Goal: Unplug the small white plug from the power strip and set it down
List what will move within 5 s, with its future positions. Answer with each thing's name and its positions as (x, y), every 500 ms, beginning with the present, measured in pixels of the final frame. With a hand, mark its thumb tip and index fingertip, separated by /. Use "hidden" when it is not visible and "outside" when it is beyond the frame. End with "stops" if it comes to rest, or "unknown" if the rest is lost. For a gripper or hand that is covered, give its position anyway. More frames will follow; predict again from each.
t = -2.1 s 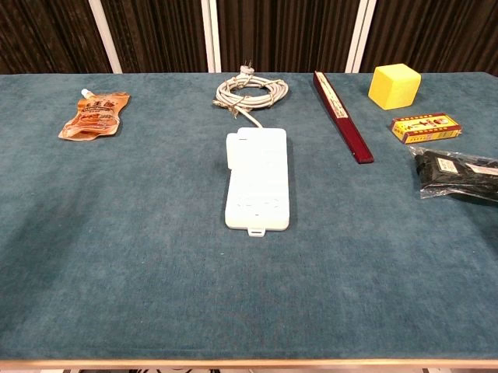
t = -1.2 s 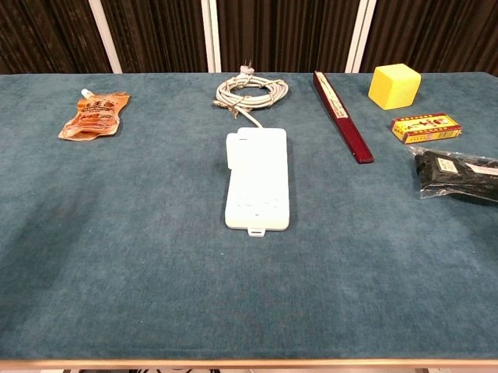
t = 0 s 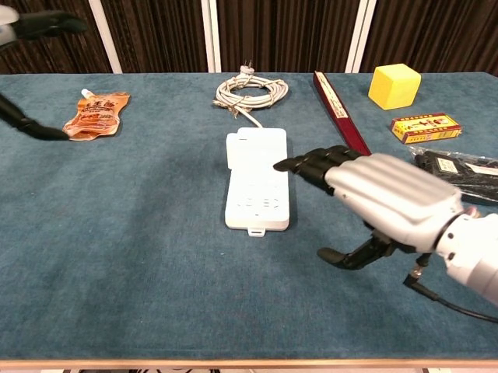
left robot hand: (66, 137)/(86, 27) (142, 129)/(170, 35) (187, 143)/(212, 64) (219, 157)/(239, 98) (231, 168)/(251, 118) (235, 174)/(250, 132) (234, 172)/(247, 133) (234, 172)/(246, 133) (236, 171)/(248, 133) (238, 172)/(249, 133) (242, 168)/(253, 131)
right robot hand: (320, 253)/(275, 166) (296, 278)/(254, 202) (283, 275)/(246, 204) (281, 273)/(245, 212) (283, 274)/(246, 214) (285, 274)/(250, 214) (287, 274)/(251, 214) (287, 272)/(251, 214) stops

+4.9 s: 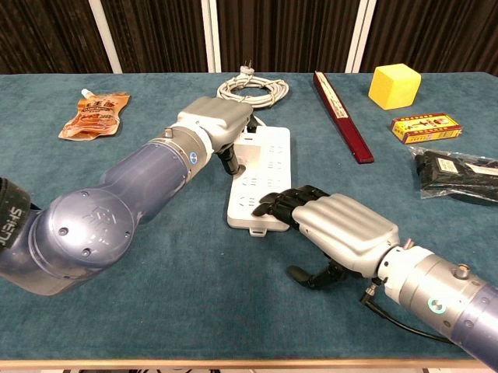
small white plug: (247, 151) (251, 149) (252, 149) (259, 147) (262, 146) (263, 146) (265, 141) (275, 130) (240, 114) (191, 134) (134, 169)
white power strip: (261, 178) (262, 178) (262, 178) (266, 175) (268, 173) (268, 173) (269, 172) (268, 178) stops
left robot hand: (241, 169)/(253, 131) (245, 166)/(255, 130) (246, 165)/(256, 130) (254, 160)/(263, 128) (259, 157)/(268, 128) (261, 157)/(269, 128) (263, 152)/(271, 123) (275, 140)/(280, 109) (240, 124)/(245, 93) (190, 145)/(197, 114) (133, 169)/(146, 133)
right robot hand: (289, 270)/(254, 214) (287, 270)/(252, 215) (286, 269)/(251, 216) (287, 269)/(251, 217) (287, 269)/(251, 217) (287, 269)/(251, 218) (285, 270)/(250, 218) (282, 270)/(250, 220) (291, 269)/(254, 208) (300, 232)/(265, 162) (324, 216)/(288, 145)

